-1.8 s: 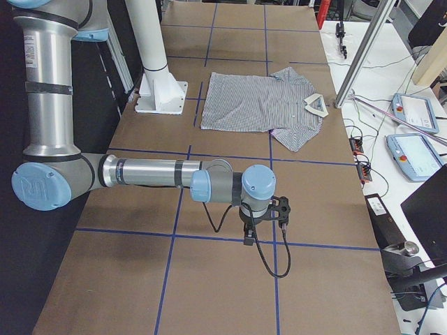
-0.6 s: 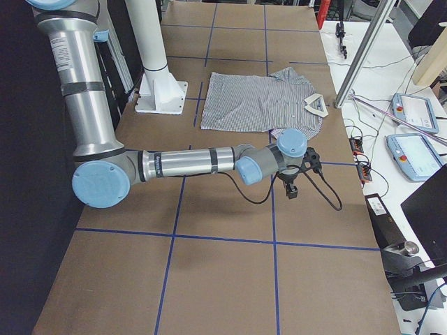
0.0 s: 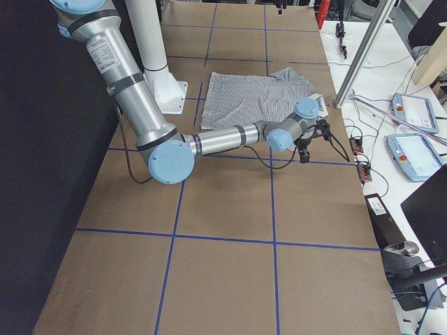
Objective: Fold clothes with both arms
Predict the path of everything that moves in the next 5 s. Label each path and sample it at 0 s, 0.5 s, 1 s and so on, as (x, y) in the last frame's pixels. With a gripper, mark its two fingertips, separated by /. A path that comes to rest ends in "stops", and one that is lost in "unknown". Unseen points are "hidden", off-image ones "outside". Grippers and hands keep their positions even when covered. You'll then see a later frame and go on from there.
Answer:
robot's left gripper: (285, 12)/(281, 17) (286, 14)/(281, 19) (286, 14)/(281, 18) (286, 14)/(282, 18) (286, 14)/(282, 18) (286, 14)/(282, 18) (286, 13)/(282, 18) (286, 13)/(282, 18) (287, 13)/(283, 18) (286, 30)/(285, 35) (283, 50)/(285, 55)
robot's right gripper: (297, 144)/(302, 160) (296, 137)/(299, 151) (294, 142)/(297, 156) (292, 144)/(295, 157) (294, 149)/(294, 152) (297, 139)/(297, 139) (291, 117)/(291, 118) (294, 109)/(294, 110) (294, 104)/(298, 113) (288, 100)/(291, 114) (284, 104)/(287, 118)

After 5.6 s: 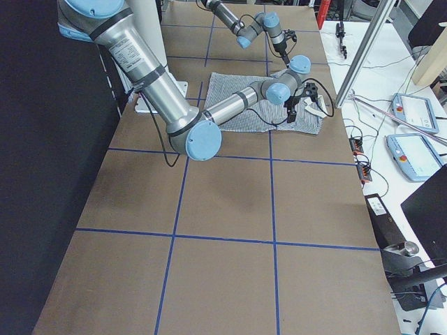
robot's left gripper: (285, 62)/(289, 69) (287, 66)/(291, 74) (289, 66)/(292, 74) (290, 67)/(293, 72) (291, 68)/(292, 72) (292, 70)/(292, 70) (294, 66)/(294, 66) (296, 80)/(296, 80) (293, 83)/(296, 87) (286, 71)/(288, 78) (272, 52)/(272, 59)
robot's right gripper: (286, 108)/(289, 122) (286, 105)/(290, 120) (286, 105)/(290, 120) (285, 106)/(289, 120) (285, 106)/(289, 121) (285, 107)/(289, 122) (285, 107)/(289, 122) (285, 107)/(289, 122) (285, 107)/(289, 122) (284, 107)/(287, 122) (256, 109)/(255, 123)

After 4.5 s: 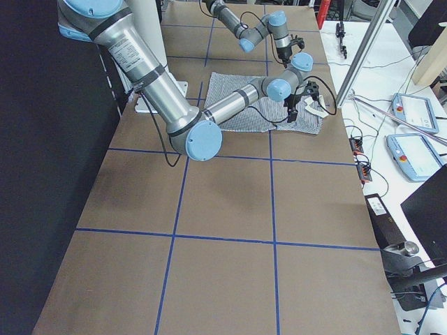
robot's left gripper: (287, 73)/(290, 79) (274, 53)/(273, 60) (268, 47)/(267, 54) (268, 46)/(266, 52) (267, 44)/(266, 50) (267, 43)/(265, 49) (267, 43)/(265, 49) (262, 46)/(262, 52) (235, 61)/(239, 68) (218, 68)/(222, 76) (212, 71)/(216, 78)
robot's right gripper: (285, 107)/(288, 122) (259, 109)/(259, 123) (222, 108)/(218, 121) (208, 114)/(204, 127) (207, 121)/(203, 132) (206, 123)/(203, 132) (205, 125)/(205, 125) (205, 118)/(205, 119) (208, 116)/(208, 116) stops

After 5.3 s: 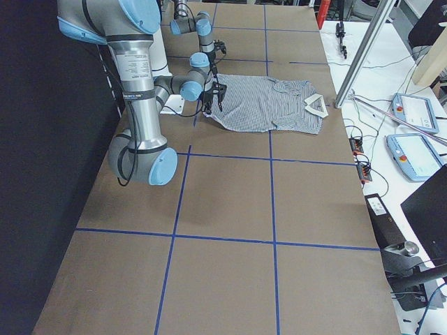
striped polo shirt: (264, 103) (263, 102) (262, 101) (243, 99) (249, 100) (256, 101) (261, 102) (266, 103) (270, 103) stops
robot's left gripper: (212, 71)/(215, 78) (214, 75)/(214, 76) (211, 67)/(211, 67) (197, 58)/(197, 58) (202, 54)/(202, 55) (234, 53)/(234, 53) (264, 59)/(264, 59) (279, 66)/(279, 66) (282, 69)/(282, 69) stops
robot's right gripper: (210, 114)/(209, 114) (210, 114)/(210, 114) (206, 112)/(205, 112) (186, 108)/(186, 108) (202, 107)/(202, 108) (242, 112)/(242, 112) (270, 114)/(270, 114) (291, 120)/(291, 121) (298, 122)/(298, 122) stops

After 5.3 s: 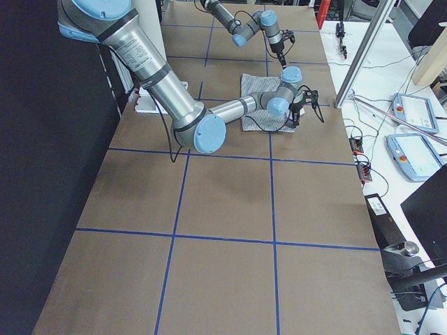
striped polo shirt: (271, 104) (271, 104) (271, 104) (271, 104) (271, 104) (269, 106) (262, 110) (236, 118) (221, 121) stops
robot's left gripper: (284, 68)/(285, 71) (283, 64)/(286, 71) (283, 64)/(286, 71) (283, 63)/(286, 71) (283, 63)/(286, 70) (283, 63)/(286, 70) (283, 62)/(286, 69) (281, 62)/(284, 69) (277, 65)/(279, 72) (251, 75)/(255, 82) (229, 79)/(234, 87)
robot's right gripper: (298, 118)/(297, 124) (292, 107)/(291, 121) (265, 112)/(262, 126) (252, 118)/(248, 131) (248, 122)/(245, 133) (246, 128)/(246, 129) (235, 130)/(234, 131) (195, 128)/(195, 128) (178, 118)/(177, 124) (203, 103)/(200, 118) (217, 94)/(215, 109)

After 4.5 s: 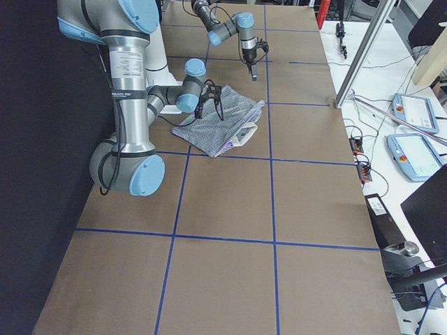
striped polo shirt: (221, 121) (221, 121) (221, 121) (221, 121) (221, 121) (221, 121) (223, 120) (225, 117) (228, 115) (241, 108) (255, 101)
robot's left gripper: (255, 75)/(258, 81) (230, 79)/(235, 86) (230, 85)/(236, 93) (230, 83)/(235, 90) (228, 83)/(233, 90) (226, 85)/(231, 92) (228, 88)/(229, 90) (230, 88)/(230, 88) (245, 81)/(245, 82) (269, 80)/(269, 80) (291, 81)/(291, 81)
robot's right gripper: (200, 104)/(197, 119) (217, 95)/(214, 110) (218, 90)/(216, 106) (218, 90)/(216, 106) (219, 90)/(216, 106) stops

